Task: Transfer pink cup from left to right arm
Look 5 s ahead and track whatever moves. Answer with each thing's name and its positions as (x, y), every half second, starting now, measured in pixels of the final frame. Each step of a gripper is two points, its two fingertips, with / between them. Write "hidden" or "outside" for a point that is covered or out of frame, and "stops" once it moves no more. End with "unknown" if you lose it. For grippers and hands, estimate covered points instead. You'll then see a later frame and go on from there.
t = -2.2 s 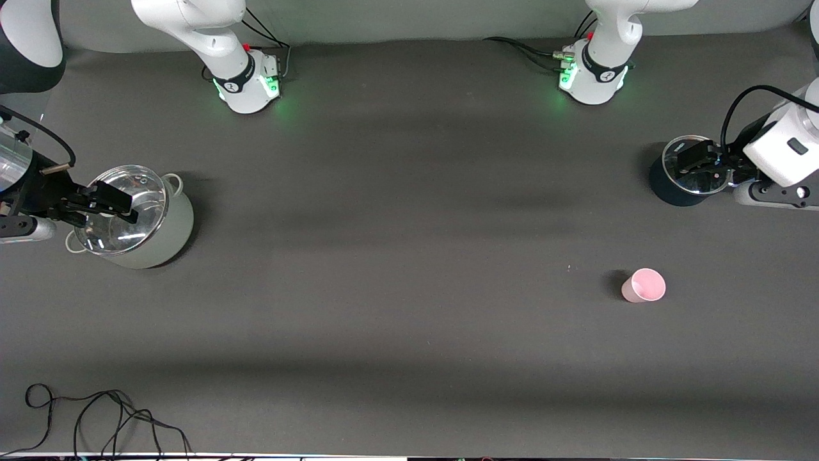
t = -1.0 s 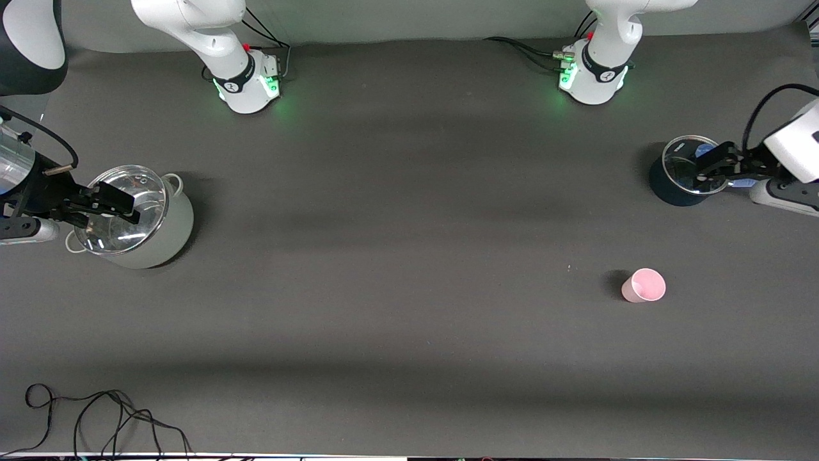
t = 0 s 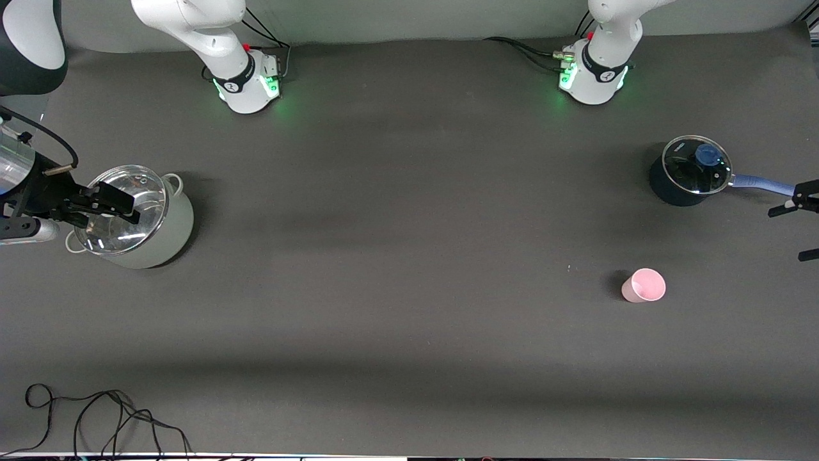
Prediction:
pink cup: (644, 286) (644, 286) (644, 286) (644, 286) (644, 286) (644, 286) (643, 286) (641, 285) (638, 284) (630, 298) (585, 297)
robot's left gripper: (769, 216)/(797, 256) (759, 222)/(774, 263) (712, 239)/(725, 275) (670, 254)/(686, 287) (645, 263)/(662, 295) (634, 267)/(651, 299) (625, 270)/(642, 302) (622, 274)/(637, 301) (620, 279)/(633, 301) (611, 292)/(624, 315) (565, 292)/(582, 319)

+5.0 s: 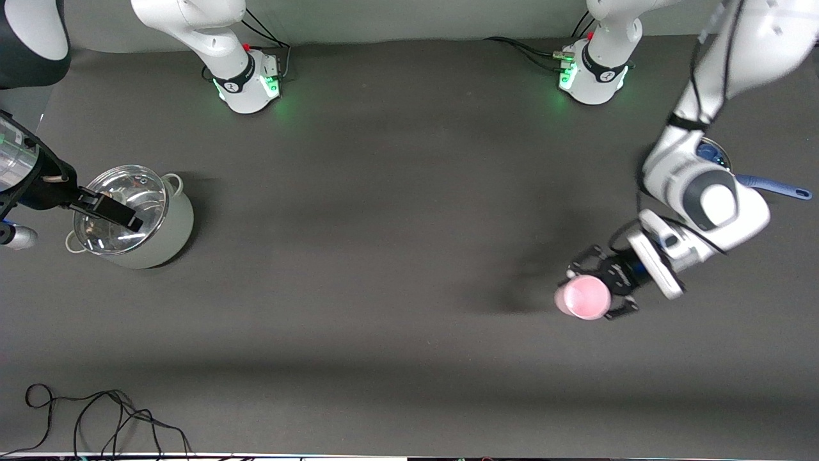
pink cup: (582, 297) (527, 260) (472, 223) (418, 187) (416, 186) (414, 184) (412, 185) (411, 186) (410, 186) (392, 190) (374, 195)
robot's left gripper: (559, 289)/(576, 316) (464, 218)/(481, 245) (421, 191)/(438, 218) (405, 185)/(423, 212) (404, 184)/(421, 210) (402, 182)/(419, 209) (401, 184)/(419, 211) (399, 182)/(416, 209) (398, 182)/(416, 208) (399, 182)/(418, 210) (399, 182)/(425, 219)
robot's right gripper: (99, 213)/(138, 227) (121, 190)/(143, 220) (163, 138)/(180, 179) (262, 103)/(282, 146) (333, 119)/(353, 162) (367, 135)/(385, 176) (387, 137)/(411, 175) (389, 148)/(411, 181) (400, 165)/(405, 172) (401, 168)/(403, 170) (388, 178)/(390, 180)

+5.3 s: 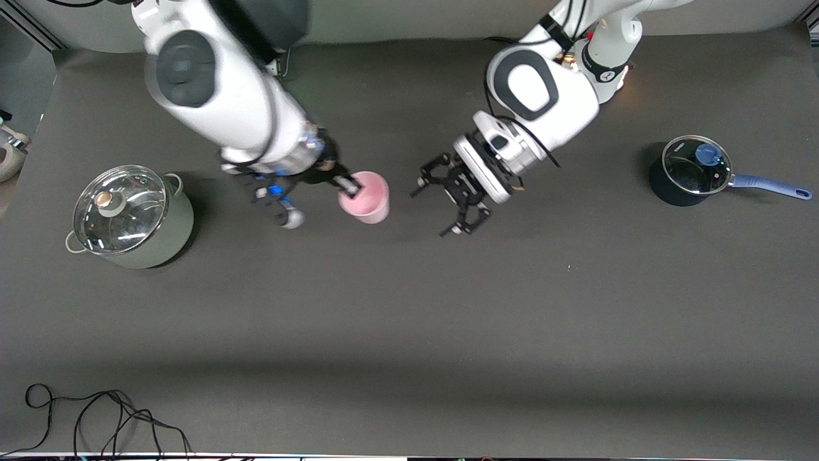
pink cup: (365, 197) (233, 188) (182, 205) (195, 232) (221, 245) (232, 252) stops
robot's left gripper: (411, 197)/(438, 233) (455, 235)/(483, 269) (470, 237)/(494, 273) (499, 219)/(513, 256) (567, 190)/(586, 219) (624, 184)/(662, 208) (668, 179)/(720, 189) (685, 192)/(737, 193) (685, 194)/(736, 192) stops
robot's right gripper: (352, 184)/(354, 186) (211, 179)/(213, 180) (157, 193)/(159, 194) (181, 228)/(183, 228) (210, 239)/(211, 240) (221, 247)/(223, 248) (219, 248)/(225, 249) (197, 247)/(225, 254) (143, 222)/(181, 228) (61, 193)/(106, 198) (53, 203)/(99, 206)

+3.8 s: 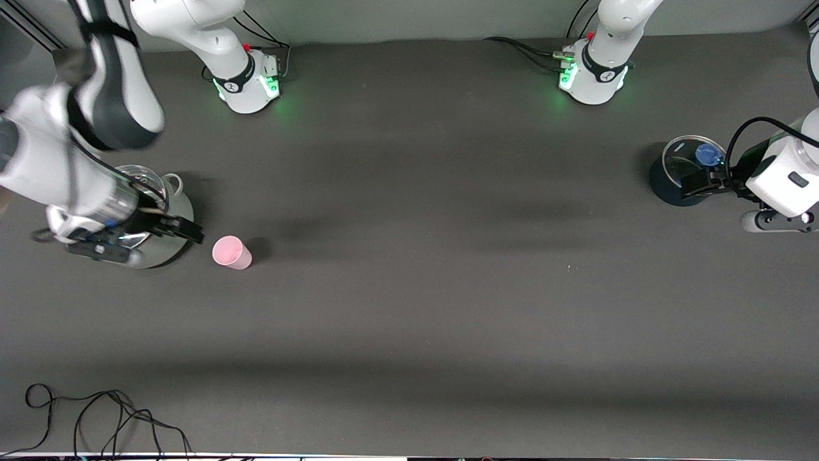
robot's right gripper: (164, 233)/(200, 240) (96, 198)/(139, 204) (44, 199)/(90, 203) (51, 204)/(97, 207) (47, 203)/(93, 207) (48, 202)/(94, 204) (61, 201)/(108, 202) stops

